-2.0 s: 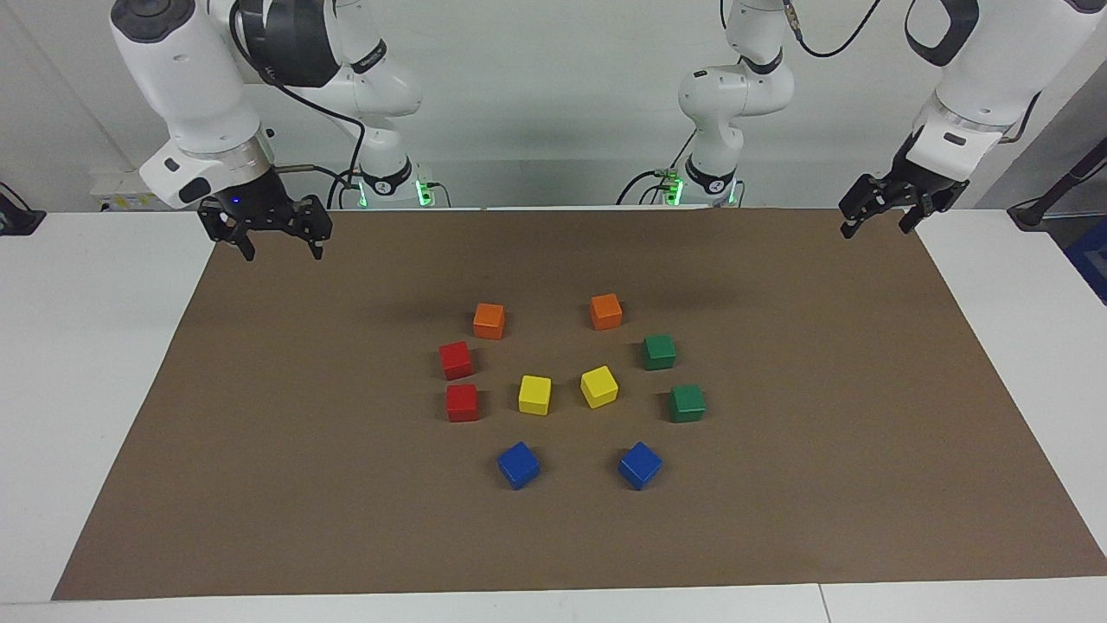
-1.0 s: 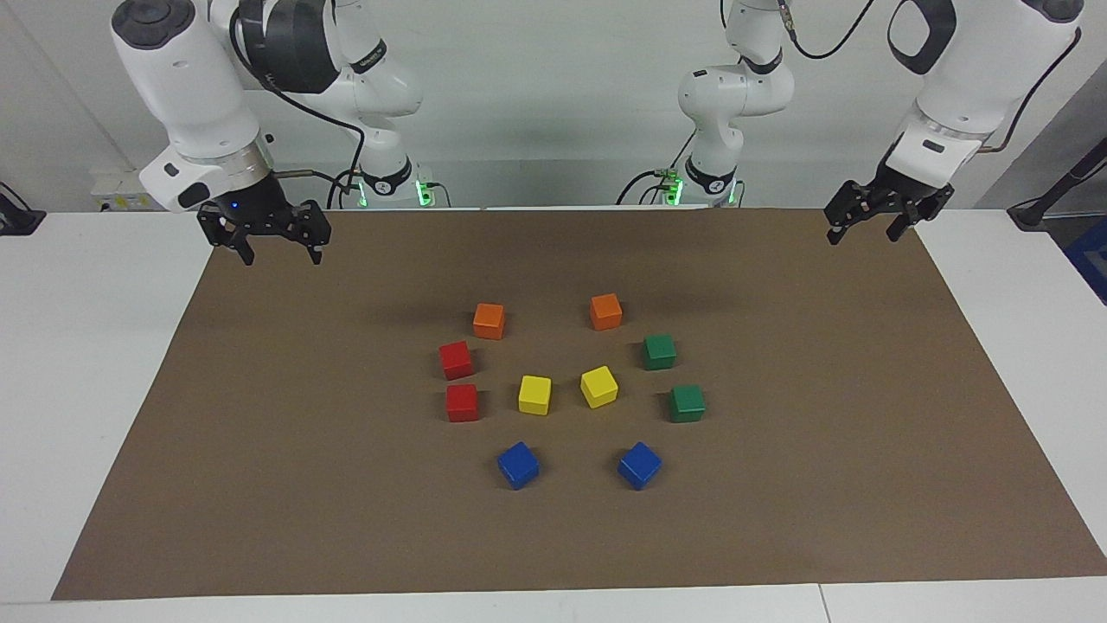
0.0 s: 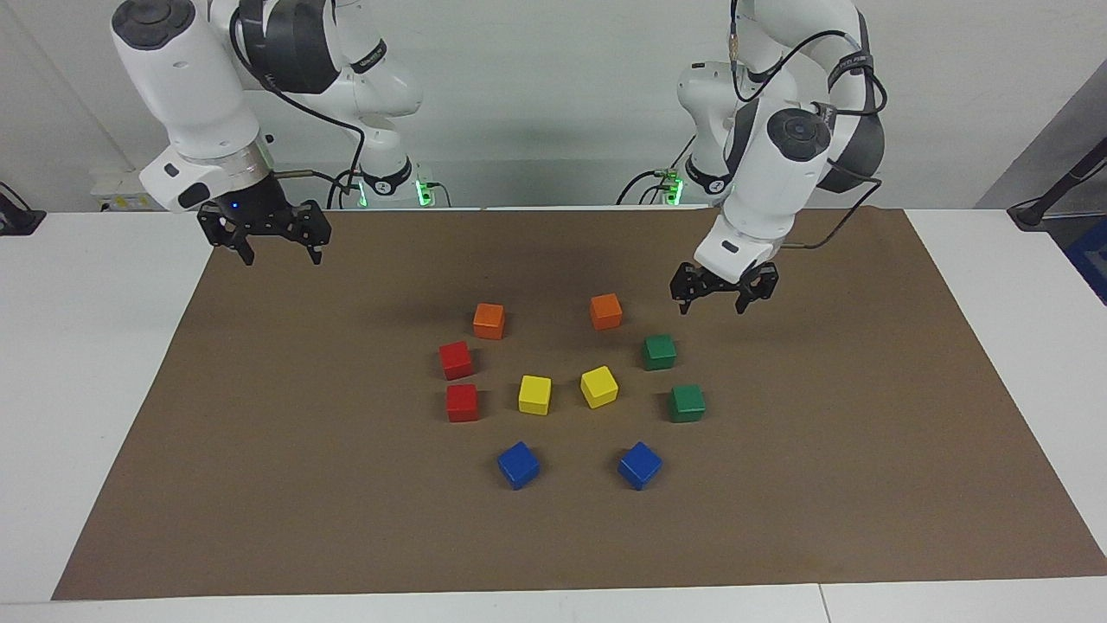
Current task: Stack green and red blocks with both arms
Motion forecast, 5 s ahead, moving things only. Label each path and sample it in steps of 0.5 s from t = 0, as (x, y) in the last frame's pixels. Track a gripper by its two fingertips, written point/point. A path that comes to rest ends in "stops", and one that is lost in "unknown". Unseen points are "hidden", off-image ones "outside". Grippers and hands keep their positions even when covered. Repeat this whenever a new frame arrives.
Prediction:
red block: (455, 360) (455, 360) (455, 360) (455, 360) (455, 360) (455, 360) (455, 360) (455, 360) (451, 360) (439, 360) (322, 378)
green block: (657, 351) (657, 351) (657, 351) (657, 351) (657, 351) (657, 351) (657, 351) (678, 348) (762, 331) (875, 305) (858, 316)
robot's left gripper: (689, 308)/(741, 307) (674, 331)/(723, 328) (663, 353)/(710, 349) (645, 363)/(690, 358) (643, 364)/(687, 359) (637, 365)/(681, 360) (645, 369)/(670, 366) (654, 369)/(680, 366) (753, 340)/(781, 338) (861, 311)/(889, 312) (842, 329)/(868, 327)
robot's right gripper: (251, 260)/(314, 259) (252, 260)/(314, 259) (269, 265)/(331, 262) (371, 322)/(428, 315) (406, 352)/(458, 345) (421, 346)/(471, 338) (425, 354)/(474, 346) (428, 362)/(476, 354) (435, 365)/(479, 358) (432, 363)/(459, 360) (307, 378)/(338, 376)

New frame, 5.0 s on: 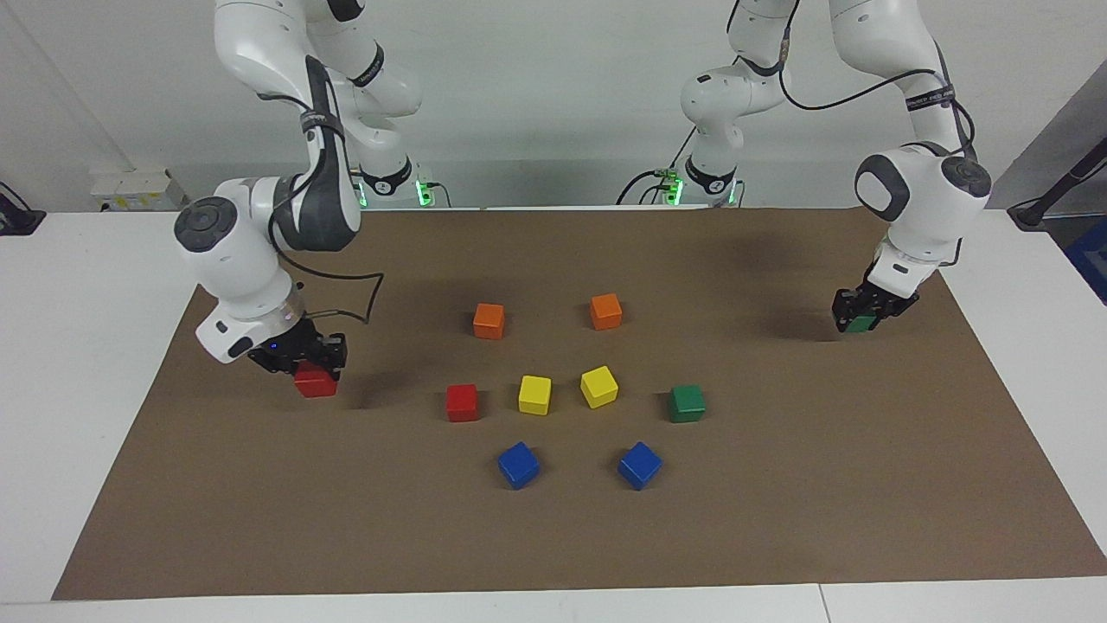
green block: (856, 317) (847, 325) (844, 328) stops
green block: (687, 403) (687, 403) (687, 403) (687, 403) (687, 403) (687, 403) (687, 403) (687, 403) (687, 403) (700, 402) (752, 381)
robot's left gripper: (842, 329)/(868, 328) (836, 338)/(860, 335) (829, 346)/(852, 343) (826, 346)/(858, 343) (832, 343)/(882, 345) (727, 368)/(779, 371) (678, 395)/(727, 400) (671, 405)/(719, 409) (663, 406)/(703, 409) (682, 408)/(710, 409) (785, 350)/(816, 348)
robot's right gripper: (303, 379)/(333, 377) (302, 394)/(332, 392) (309, 395)/(338, 393) (310, 394)/(338, 391) (310, 395)/(340, 392) (286, 376)/(339, 370) (383, 365)/(440, 360) (413, 409)/(469, 406) (420, 415)/(472, 414) (428, 416)/(478, 414) (441, 406)/(486, 404)

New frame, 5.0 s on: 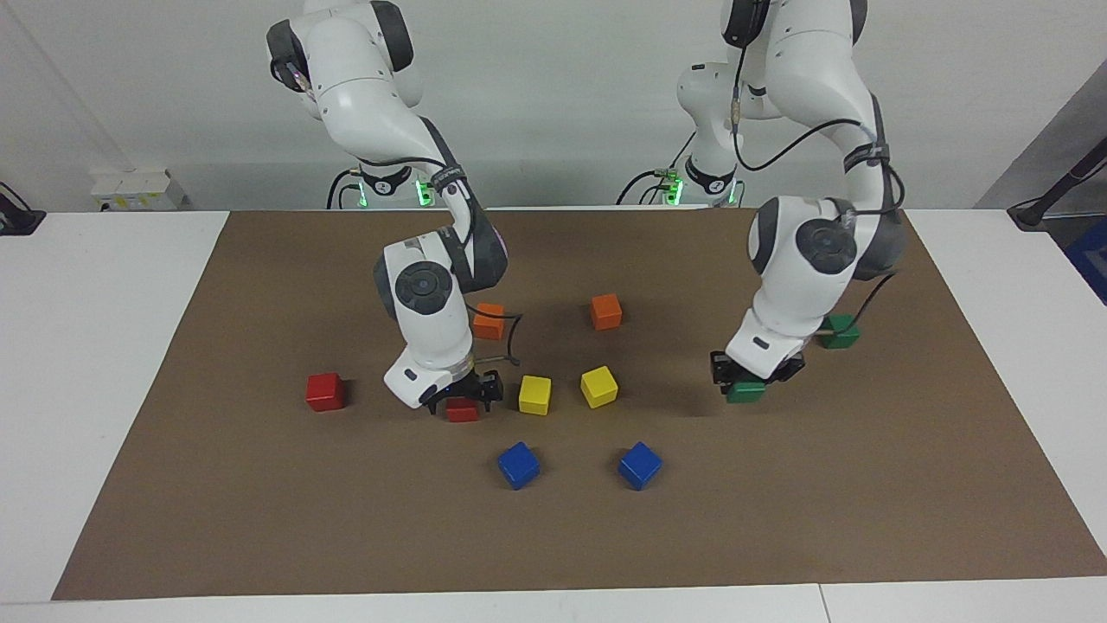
red block: (462, 401) (420, 394) (339, 379) (299, 379) (303, 381) (309, 375) stops
green block: (744, 386) (845, 330) (872, 311) (858, 317) stops
robot's left gripper: (775, 357)/(805, 355) (863, 309)/(892, 310) (848, 318)/(875, 318) (838, 323)/(864, 323) (838, 323)/(863, 323) (840, 325)/(865, 325) (839, 326)/(864, 326) (832, 325)/(870, 324) (841, 317)/(885, 318) (874, 306)/(923, 306) (872, 279)/(922, 272)
robot's right gripper: (441, 407)/(487, 404) (426, 403)/(455, 403) (319, 370)/(351, 369) (281, 382)/(313, 381) (291, 381)/(322, 378) stops

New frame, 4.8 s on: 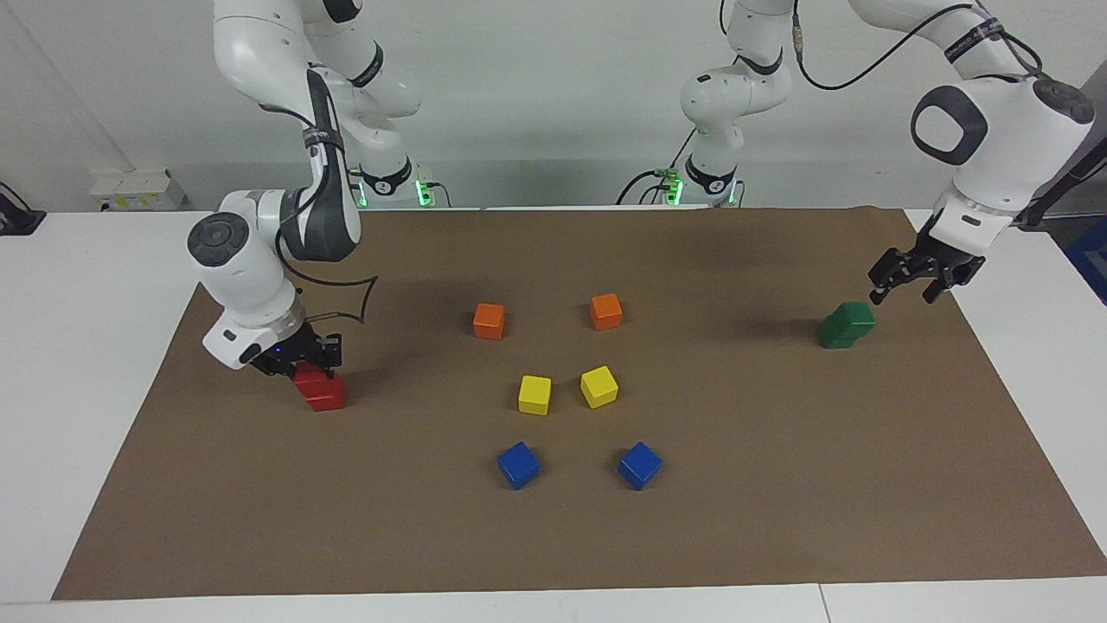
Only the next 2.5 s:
robot's left gripper: (877, 289)/(926, 284) (866, 263)/(917, 257) (852, 251)/(904, 247) (861, 253)/(915, 247) (855, 249)/(909, 244) (854, 246)/(907, 241)
robot's right gripper: (297, 379)/(328, 375) (296, 379)/(328, 375) (284, 378)/(337, 371) (268, 352)/(324, 346) (237, 264)/(299, 260) (225, 245)/(289, 241)

